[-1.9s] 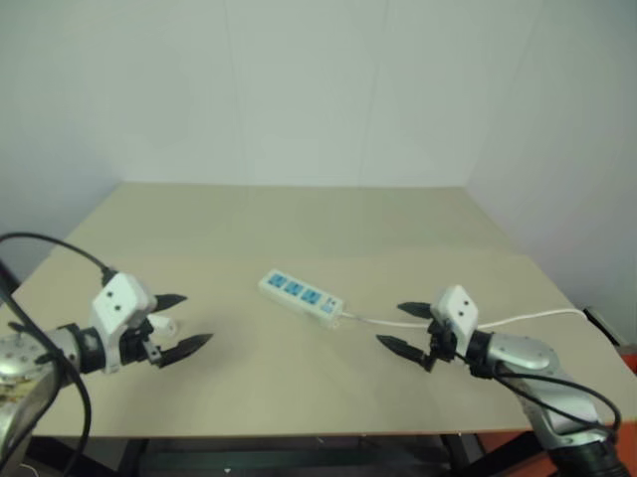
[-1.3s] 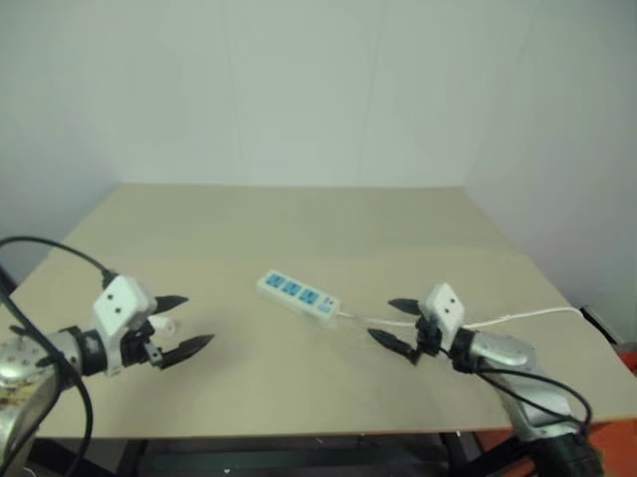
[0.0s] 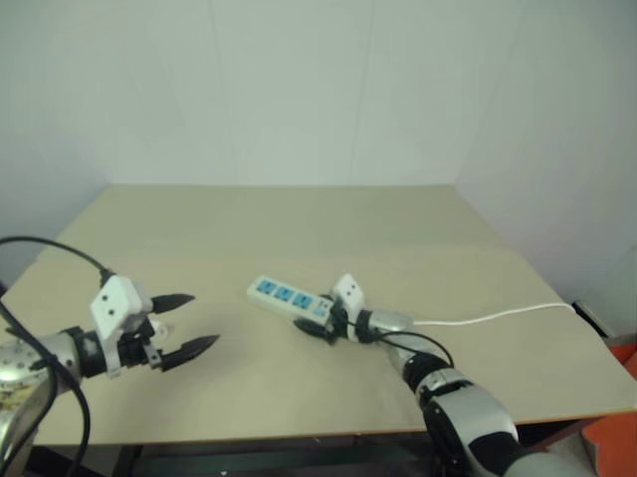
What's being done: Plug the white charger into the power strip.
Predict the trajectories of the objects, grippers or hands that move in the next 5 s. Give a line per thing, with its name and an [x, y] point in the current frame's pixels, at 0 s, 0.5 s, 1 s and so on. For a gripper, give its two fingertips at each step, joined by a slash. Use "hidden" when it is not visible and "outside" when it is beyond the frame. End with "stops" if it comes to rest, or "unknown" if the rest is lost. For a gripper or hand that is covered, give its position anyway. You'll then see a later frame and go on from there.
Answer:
white power strip with blue sockets: [290, 301] [283, 321] [276, 341] [270, 352] [265, 355] stops
white charger: [151, 330] [150, 330] [149, 331] [145, 333] [140, 335] [138, 335] [138, 335] [140, 336] [141, 334] [142, 333] [215, 291]
left gripper: [196, 296]/[220, 335] [197, 292]/[218, 332] [198, 288]/[217, 330] [180, 284]/[183, 330] [162, 287]/[146, 328] [157, 307]/[129, 342] [158, 320]/[130, 356] [153, 327]/[136, 356] [153, 329]/[142, 351] [153, 330]/[146, 347] [227, 286]/[222, 301]
right gripper: [313, 295]/[293, 320] [308, 310]/[292, 340] [303, 325]/[291, 361] [298, 333]/[288, 372] [293, 334]/[283, 374] stops

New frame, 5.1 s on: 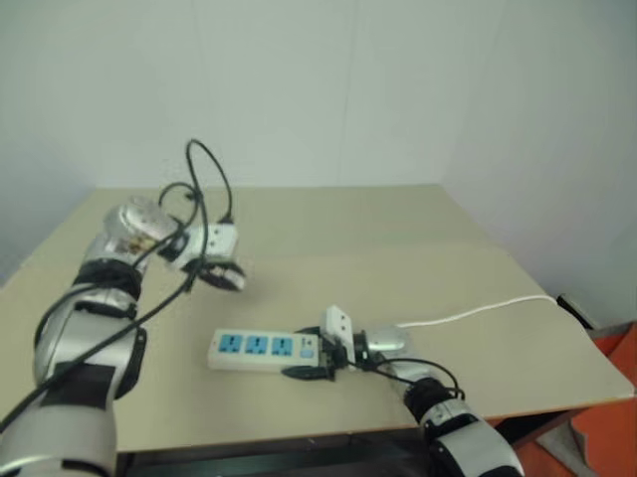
white charger: [233, 280] [283, 273] [287, 314] [286, 339] [281, 337] [279, 338] [277, 341] [275, 345] [275, 347] [274, 350] [273, 354]
left gripper: [246, 275]/[241, 290] [292, 253]/[294, 267] [300, 296]/[300, 310] [302, 322]/[300, 337] [297, 321]/[295, 335] [294, 322]/[292, 336] [291, 324]/[290, 339] [289, 327]/[288, 343] [288, 330]/[287, 345] [288, 334]/[287, 350] [287, 338]/[286, 354]

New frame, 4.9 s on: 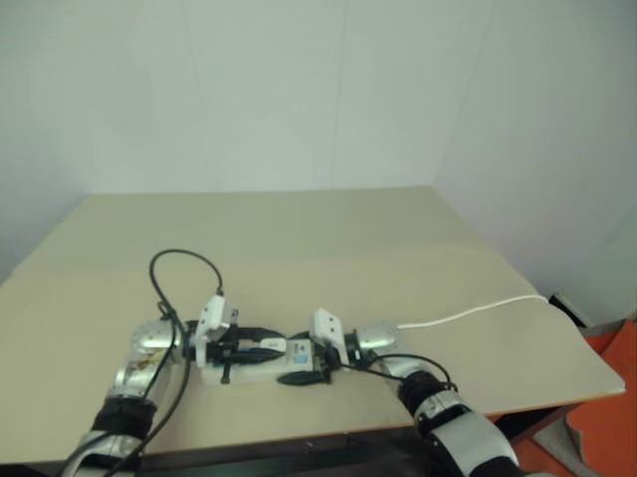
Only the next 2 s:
white power strip with blue sockets: [258, 362] [260, 363] [259, 364] [269, 362] [274, 360]
white charger: [273, 354] [275, 355] [274, 356] [285, 355] [290, 353]
left gripper: [287, 338]/[286, 354] [288, 340]/[287, 356] [274, 312]/[273, 353] [247, 298]/[246, 346] [218, 325]/[230, 368]
right gripper: [288, 339]/[276, 380] [289, 341]/[278, 382] [285, 341]/[277, 386] [310, 341]/[302, 385] [375, 333]/[364, 373]

